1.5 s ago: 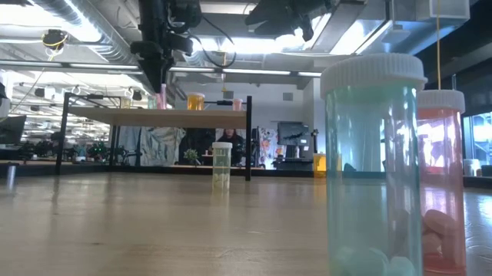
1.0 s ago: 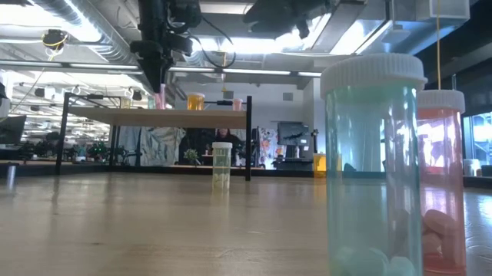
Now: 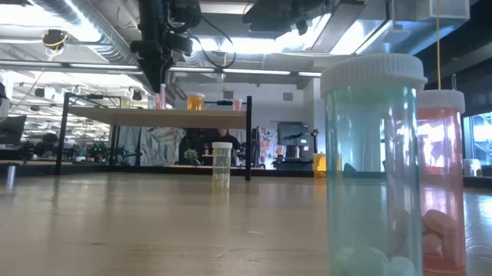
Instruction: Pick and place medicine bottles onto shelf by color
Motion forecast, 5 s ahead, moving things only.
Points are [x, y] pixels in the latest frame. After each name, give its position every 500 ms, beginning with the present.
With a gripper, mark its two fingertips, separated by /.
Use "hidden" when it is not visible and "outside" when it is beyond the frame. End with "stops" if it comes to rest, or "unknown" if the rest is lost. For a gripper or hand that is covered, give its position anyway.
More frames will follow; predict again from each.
robot's left gripper: [161, 92]/[158, 92] [163, 92]/[160, 91] [164, 92]/[161, 91] [165, 91]/[161, 91] [169, 70]/[165, 70] [165, 50]/[163, 49] [140, 25]/[140, 20] [130, 3]/outside outside outside outside
robot's right gripper: [243, 21]/[250, 29] [243, 21]/[250, 29] [243, 21]/[250, 29] [243, 21]/[250, 29] [243, 21]/[250, 29] [243, 22]/[250, 29] [243, 21]/[250, 29] [243, 21]/[250, 29] [240, 8]/[248, 19] outside [179, 26]/[186, 32]

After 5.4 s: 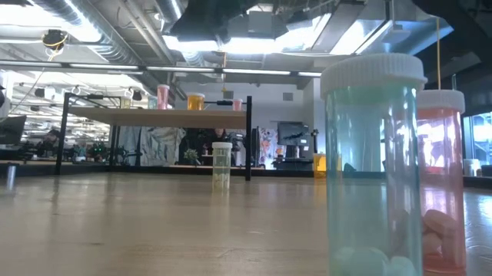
robot's right gripper: [172, 34]/[179, 41] [173, 44]/[182, 53] [164, 70]/[175, 78] [164, 84]/[175, 90] [165, 82]/[176, 88] [162, 85]/[173, 92] [158, 92]/[169, 97] [158, 89]/[169, 94] stops

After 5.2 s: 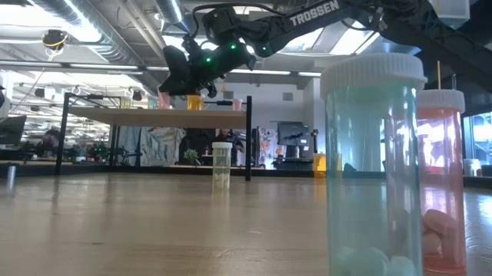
pink pill bottle: [164, 97] [163, 97] [165, 85] [182, 49] [212, 30] [220, 36] [226, 37] [232, 38] [230, 59] [228, 79] [230, 91]
robot's left gripper: outside outside outside outside outside outside outside outside [148, 9]/[145, 1] [155, 11]/[153, 4] [155, 11]/[153, 3]
robot's right gripper: [161, 90]/[167, 93] [159, 89]/[165, 92] [161, 75]/[167, 78] [176, 39]/[181, 43] [208, 18]/[213, 22] [218, 31]/[223, 34] [234, 31]/[239, 34] [230, 28]/[235, 33] [241, 66]/[246, 69] [230, 76]/[234, 78] [228, 92]/[232, 94]

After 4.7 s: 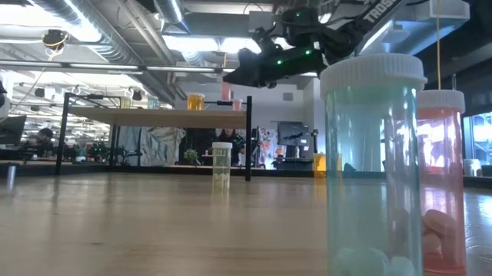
pink pill bottle: [227, 87] [231, 94] [236, 100] stops
robot's left gripper: [155, 11]/[153, 4] [155, 11]/[153, 3] [155, 11]/[153, 3] [155, 11]/[153, 3] [155, 11]/[153, 3] [155, 11]/[153, 3] [155, 11]/[153, 3] [155, 11]/[152, 4] [141, 11]/[139, 3] outside [129, 9]/outside
robot's right gripper: [223, 79]/[228, 81] [229, 94]/[233, 95] [233, 96]/[237, 98] [234, 99]/[239, 101] [233, 99]/[240, 102] [232, 96]/[240, 100] [232, 96]/[240, 99] [243, 77]/[250, 81] [264, 25]/[267, 32] [283, 2]/[282, 12] [309, 3]/[311, 18]

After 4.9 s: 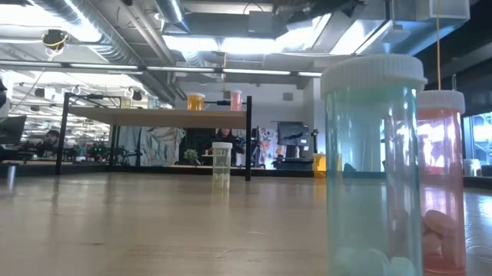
robot's left gripper: [132, 3]/outside [119, 29]/[116, 19] [150, 17]/[148, 7] [166, 11]/[170, 6] [163, 25]/[170, 22] [165, 29]/[172, 28] stops
robot's right gripper: [309, 3]/[309, 17] [304, 18]/[314, 33] [303, 54]/[313, 63] [303, 67]/[313, 74] [294, 59]/[303, 66] [293, 58]/[302, 66] [294, 59]/[303, 67] [300, 65]/[310, 72] [306, 70]/[319, 78] [303, 80]/[325, 90] [304, 86]/[328, 96]

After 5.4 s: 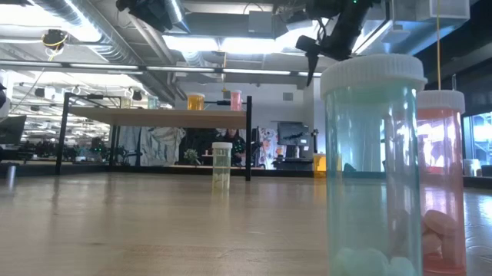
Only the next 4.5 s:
robot's right gripper: [307, 88]/[331, 97] [305, 87]/[328, 96] [300, 102]/[323, 110] [310, 134]/[331, 138] [308, 149]/[329, 152] [311, 152]/[331, 154] [312, 153]/[332, 154] [310, 161]/[330, 162] stops

